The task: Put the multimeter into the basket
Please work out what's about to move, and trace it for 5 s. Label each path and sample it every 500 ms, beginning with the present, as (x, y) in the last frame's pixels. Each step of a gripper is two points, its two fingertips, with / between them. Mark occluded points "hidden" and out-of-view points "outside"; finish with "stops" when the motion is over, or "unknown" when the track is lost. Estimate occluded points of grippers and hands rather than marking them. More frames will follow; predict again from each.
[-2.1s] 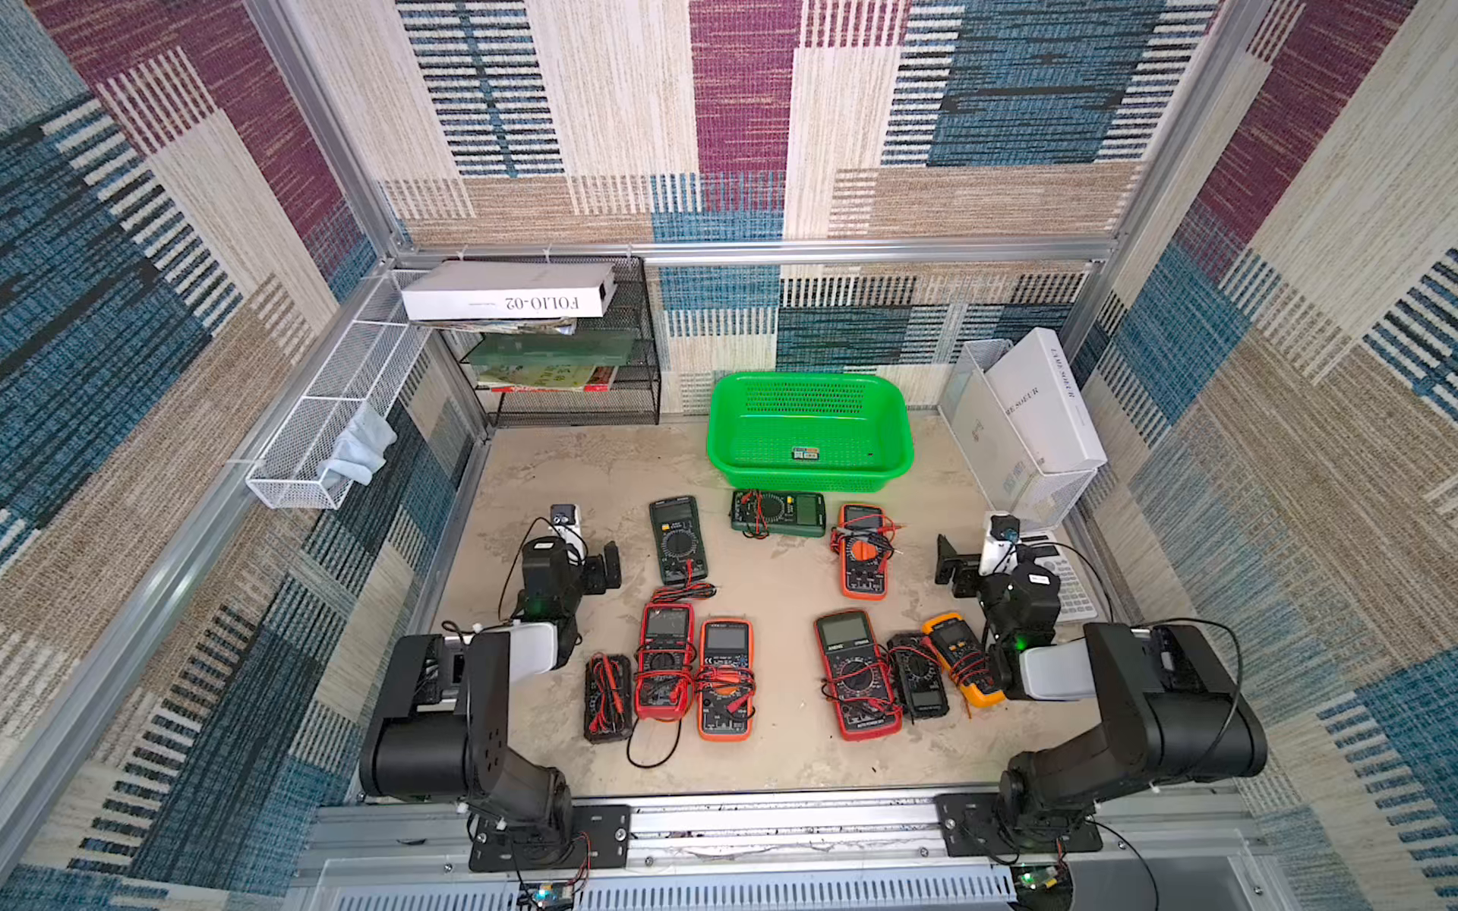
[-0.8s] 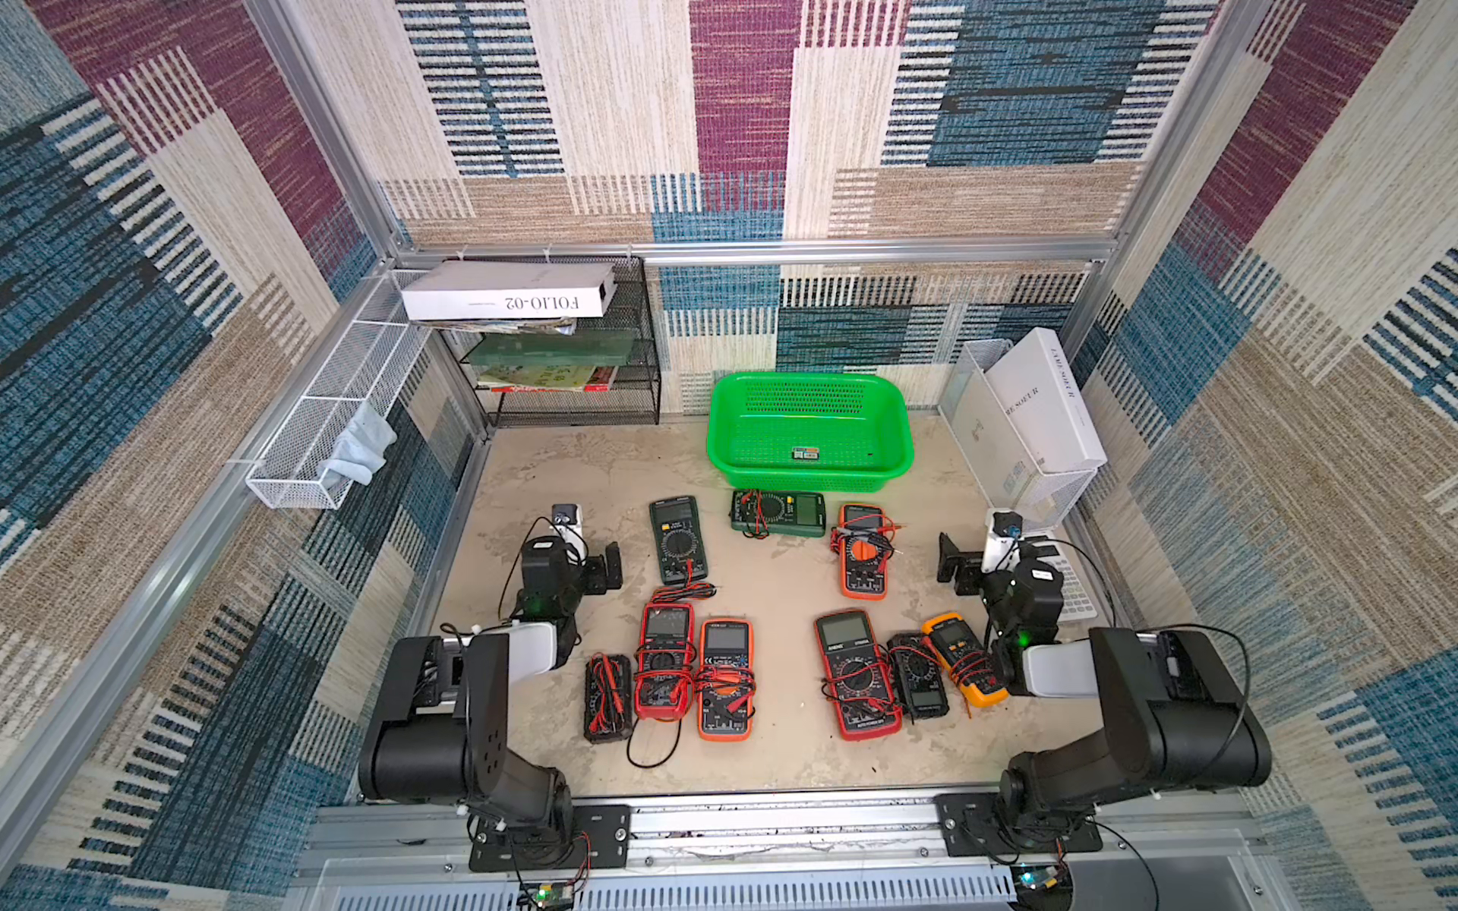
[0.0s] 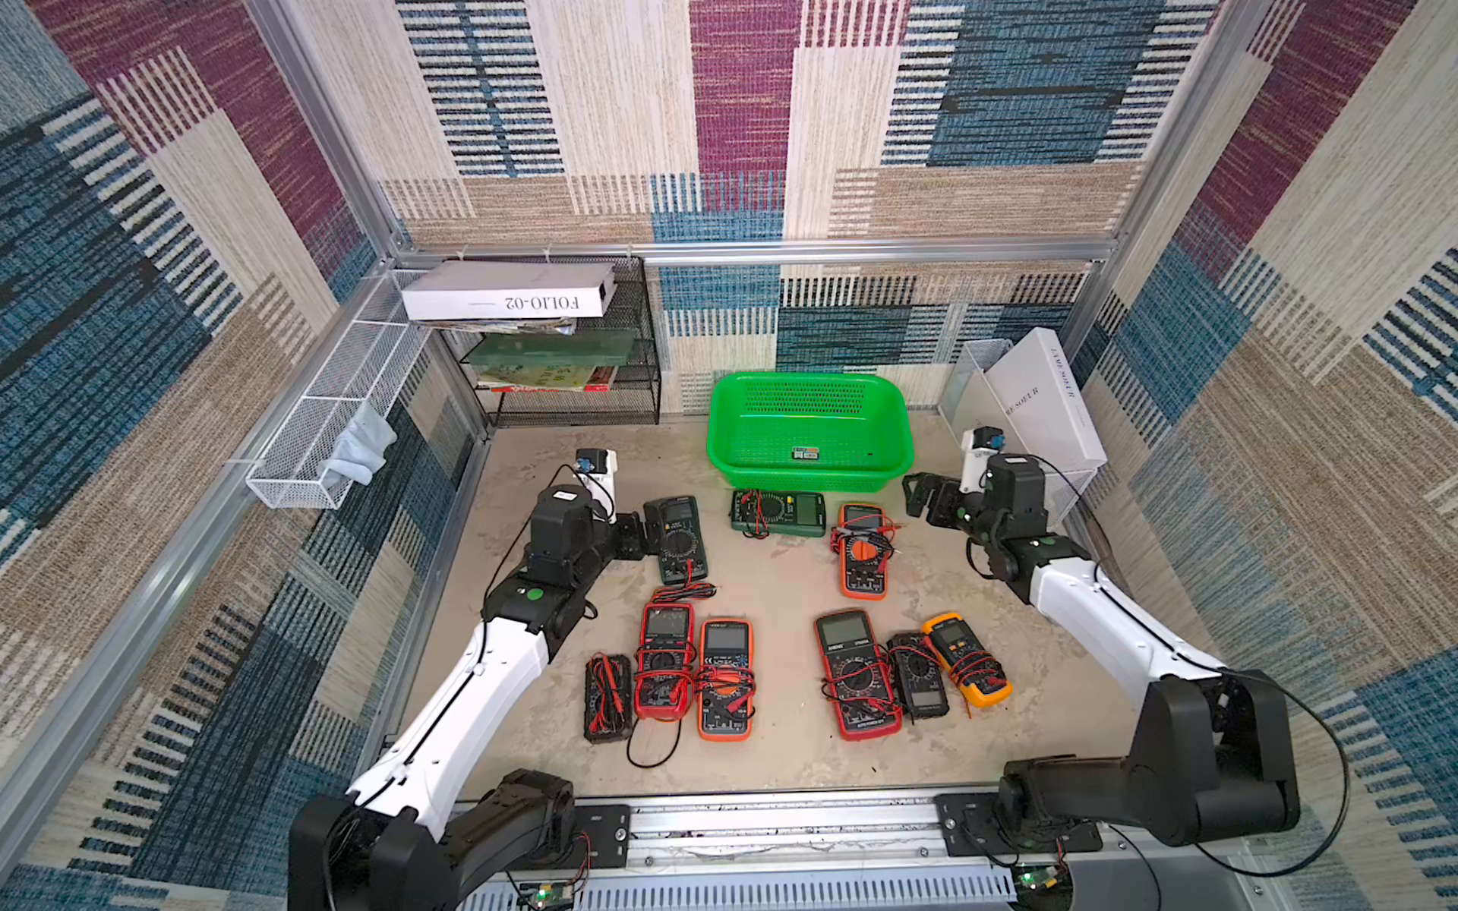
robot's left gripper: (605, 503)/(665, 504) (647, 481)/(705, 479) (660, 462)/(714, 456) (672, 451)/(724, 445) (667, 466)/(718, 461) (654, 492)/(708, 488) (650, 465)/(708, 460) (645, 556)/(705, 548) (642, 589)/(701, 577) (650, 595)/(709, 583) (656, 594)/(715, 584)
robot's right gripper: (905, 479)/(953, 490) (883, 447)/(932, 462) (903, 437)/(949, 457) (896, 442)/(941, 461) (887, 460)/(932, 478) (884, 474)/(931, 492) (878, 471)/(930, 485) (863, 550)/(917, 554) (847, 565)/(901, 566) (837, 563)/(889, 564) (840, 567)/(878, 568)

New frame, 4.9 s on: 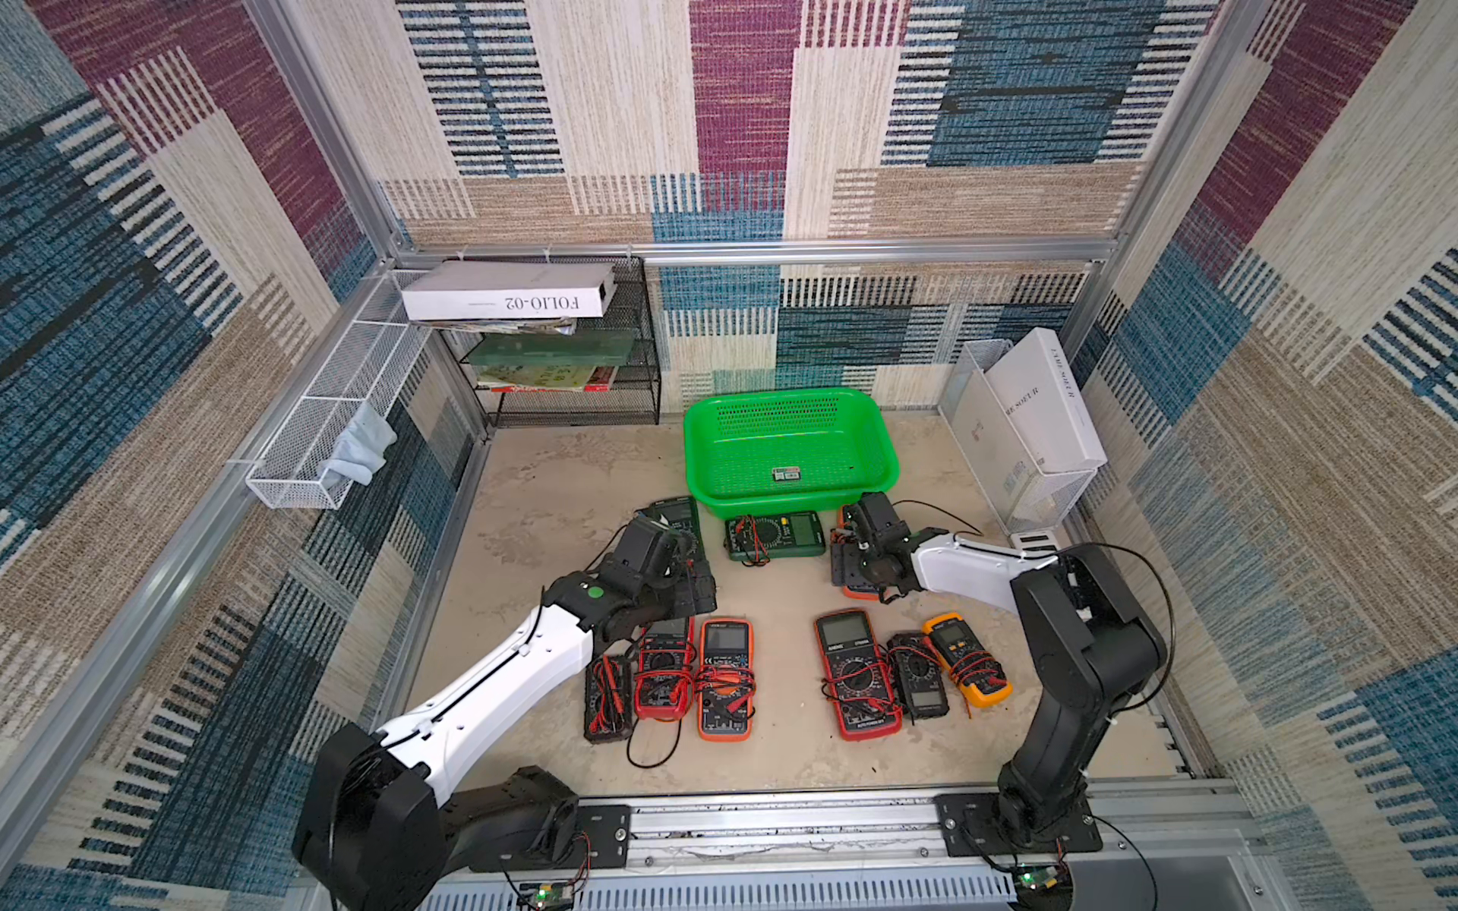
orange multimeter with leads: (861, 551) (870, 556) (884, 531) (870, 487) (848, 445) (838, 428) (843, 451) stops
robot's left gripper: (654, 595)/(713, 584) (667, 587)/(726, 578) (688, 569)/(745, 558) (716, 547)/(770, 534) (728, 516)/(780, 503) (728, 505)/(779, 490) (727, 507)/(778, 491) (729, 507)/(779, 492) (723, 511)/(773, 496) (699, 541)/(752, 530) (710, 552)/(760, 548)
robot's right gripper: (837, 567)/(881, 568) (848, 571)/(891, 573) (858, 548)/(904, 551) (844, 505)/(889, 509) (824, 461)/(867, 463) (818, 442)/(857, 441) (824, 466)/(862, 465) (828, 460)/(875, 459) (821, 435)/(870, 435) (805, 483)/(856, 482) (810, 530)/(859, 534)

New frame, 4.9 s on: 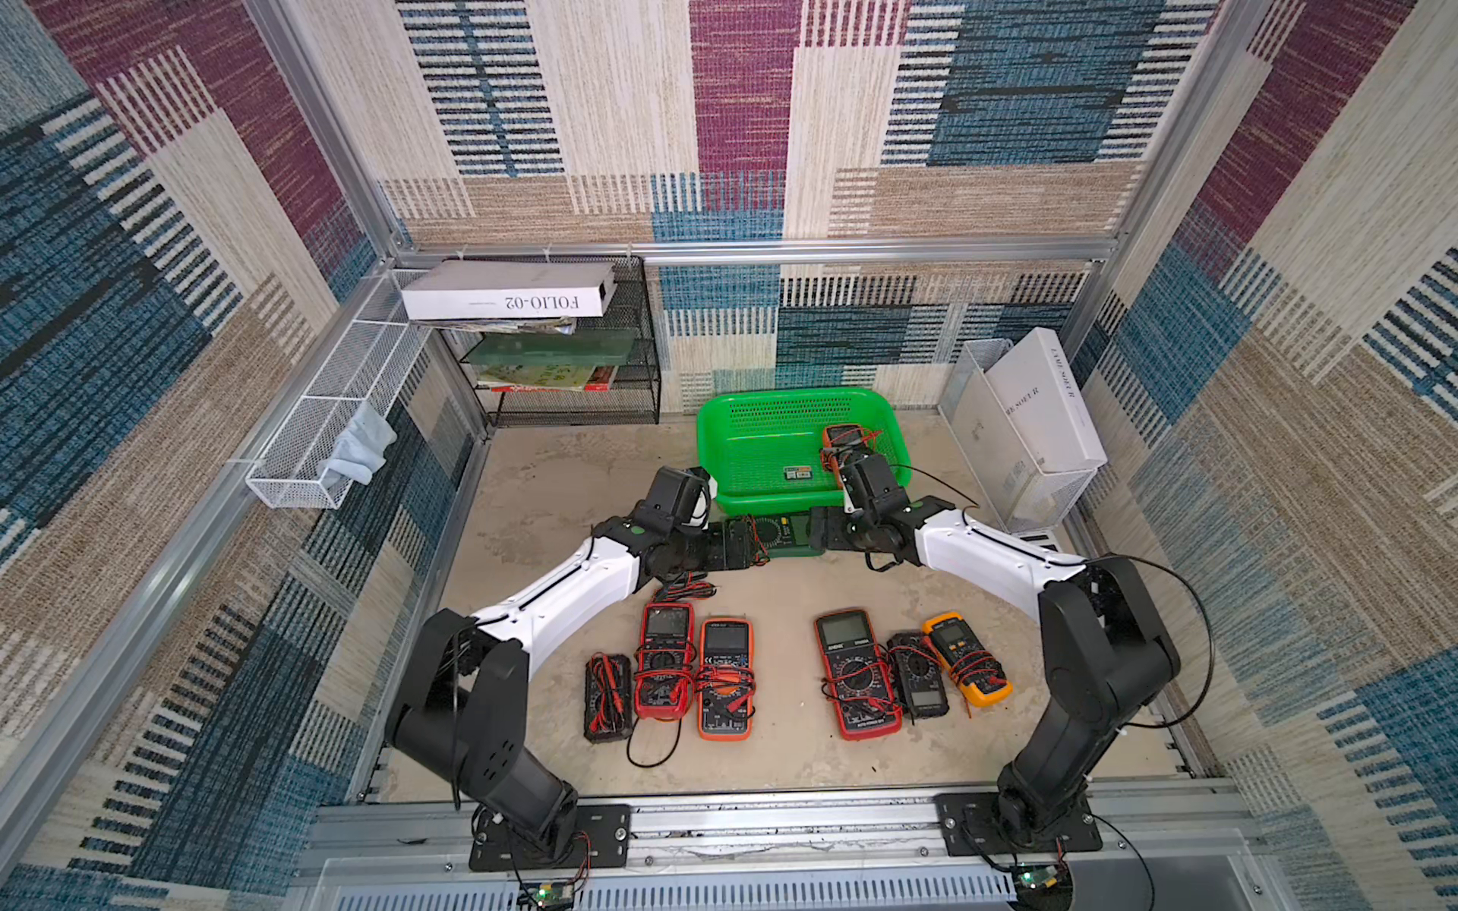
dark green multimeter with leads: (774, 535) (774, 535) (789, 537) (806, 538) (820, 541) (818, 543) (822, 545) (830, 551) stops
robot's left gripper: (705, 553)/(757, 549) (723, 539)/(772, 542) (725, 544)/(772, 550) (763, 560)/(807, 570) (776, 570)/(827, 585) (757, 547)/(807, 562) (775, 539)/(820, 557) (797, 562)/(841, 578) (785, 561)/(834, 572) (740, 547)/(797, 554) (696, 552)/(754, 551)
robot's right gripper: (808, 529)/(858, 533) (826, 526)/(875, 534) (837, 527)/(886, 536) (860, 531)/(910, 544) (850, 524)/(899, 541) (850, 527)/(899, 548) (881, 534)/(930, 558) (878, 528)/(926, 553) (861, 528)/(910, 551) (839, 531)/(888, 554) (817, 542)/(867, 564)

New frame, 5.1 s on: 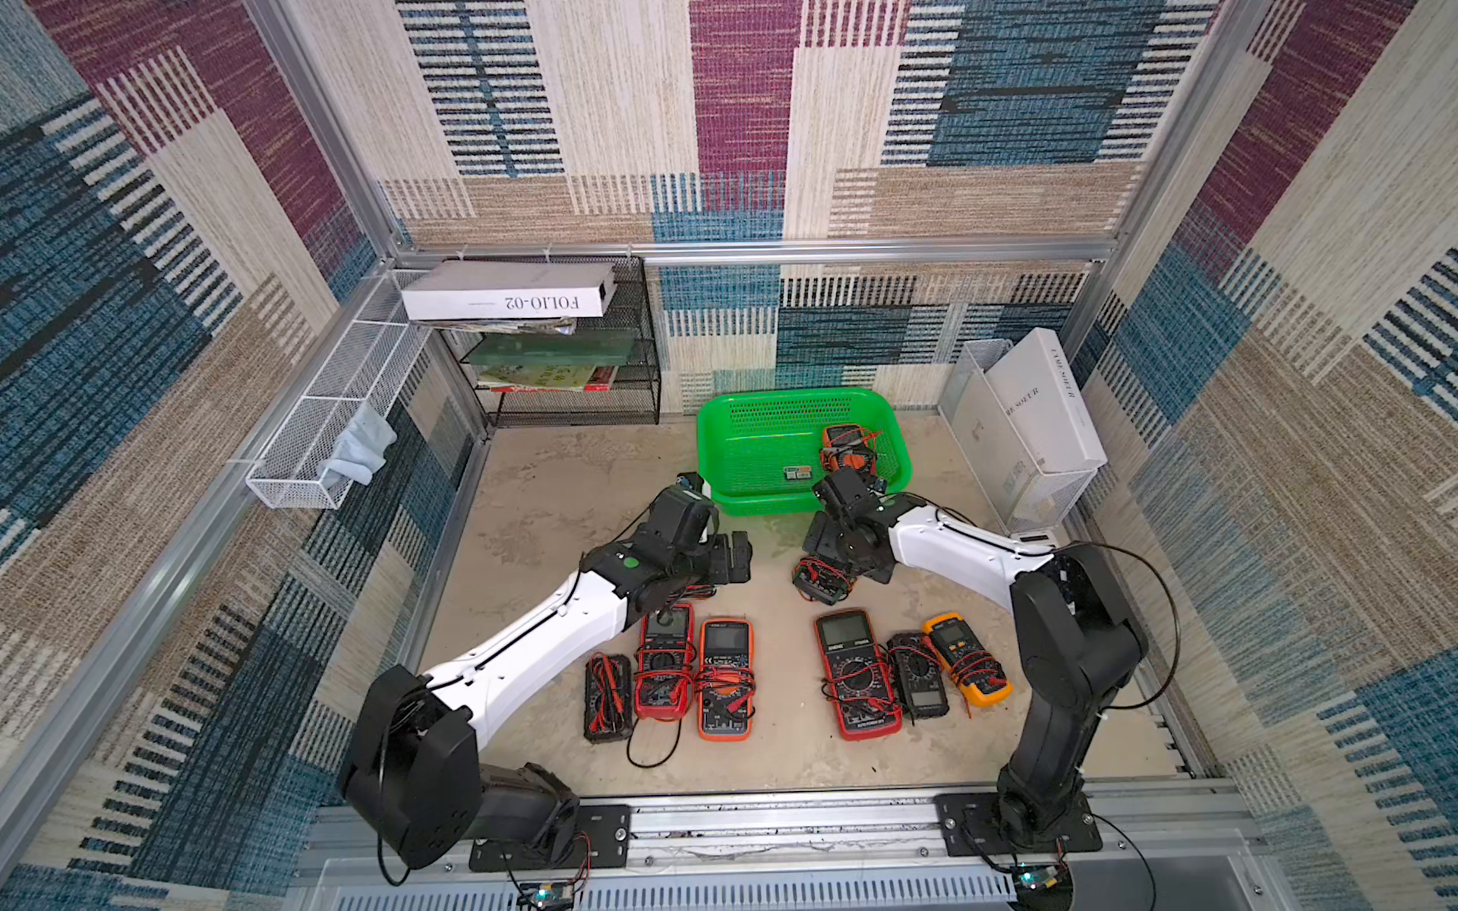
dark green multimeter with leads: (834, 558) (834, 559) (832, 561) (820, 564) (800, 561) (800, 514) (806, 456) (799, 426) (796, 444) (795, 454) (795, 460)
robot's left gripper: (693, 553)/(751, 551) (689, 556)/(746, 552) (692, 556)/(749, 553) (695, 554)/(752, 550) (687, 541)/(745, 535) (660, 510)/(718, 497) (658, 505)/(716, 496) (662, 510)/(721, 504) stops
robot's right gripper: (817, 543)/(866, 565) (810, 550)/(859, 570) (812, 555)/(851, 571) (800, 557)/(841, 574) (775, 554)/(819, 568) (768, 514)/(813, 528) (784, 442)/(828, 453) (773, 422)/(816, 419) (772, 443)/(811, 438) (779, 461)/(818, 457) (781, 461)/(826, 458)

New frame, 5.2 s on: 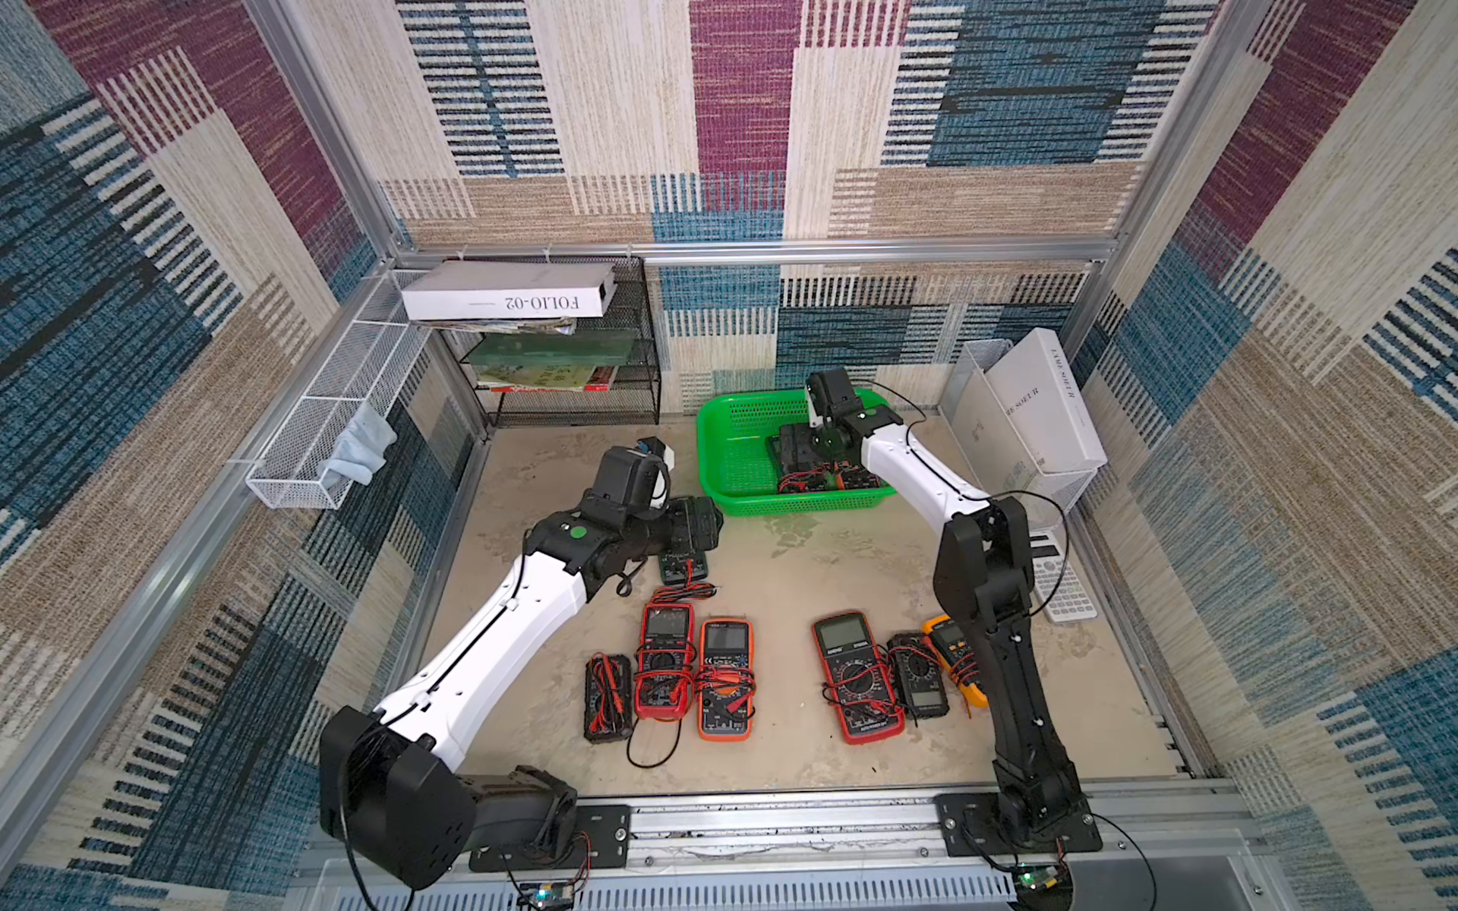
dark grey-green multimeter with leads: (679, 540) (679, 540) (679, 540) (679, 540) (679, 540) (679, 540) (678, 540) (675, 540) (666, 537) (650, 523) (633, 499)
robot's left gripper: (664, 525)/(721, 519) (648, 548)/(707, 539) (618, 581)/(678, 567) (589, 601)/(645, 577) (580, 610)/(629, 576) (580, 608)/(628, 573) (576, 605)/(625, 570) (576, 606)/(624, 571) (574, 603)/(623, 568) (570, 596)/(619, 562) (564, 590)/(614, 555)
robot's right gripper: (781, 448)/(828, 446) (761, 448)/(812, 442) (728, 496)/(783, 481) (684, 538)/(736, 524) (667, 554)/(718, 543) (657, 555)/(707, 544) (654, 562)/(703, 550) (659, 559)/(697, 550) (646, 561)/(688, 550) (629, 540)/(672, 530) (619, 519)/(662, 509)

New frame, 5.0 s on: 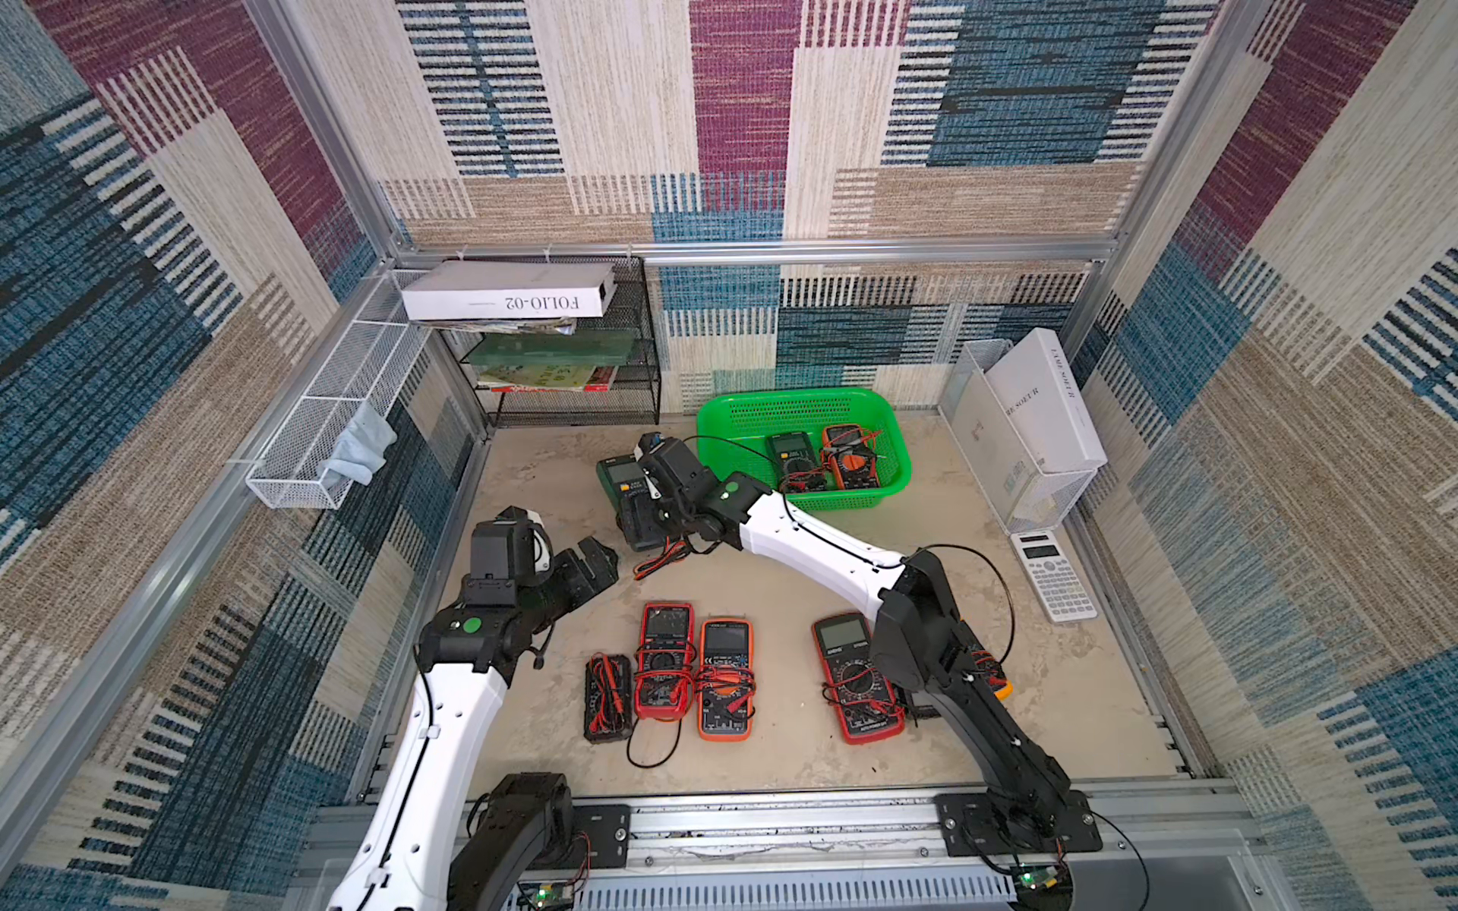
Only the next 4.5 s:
dark grey-green multimeter with leads: (633, 499) (655, 464) (694, 440) (732, 434) (748, 444) (745, 452) stops
robot's left gripper: (564, 590)/(614, 555) (574, 578)/(621, 544) (591, 557)/(637, 524) (616, 548)/(664, 520) (638, 552)/(688, 528) (652, 557)/(703, 535) (657, 559)/(709, 538) (655, 555)/(707, 536) (660, 575)/(714, 559) (669, 600)/(724, 585)
robot's right gripper: (619, 519)/(662, 509) (639, 481)/(683, 474) (675, 452)/(718, 449) (717, 441)/(760, 444) (731, 453)/(771, 459) (724, 459)/(761, 465) (721, 461)/(765, 468) (715, 424)/(762, 430) (732, 454)/(784, 454) (779, 535)/(834, 533)

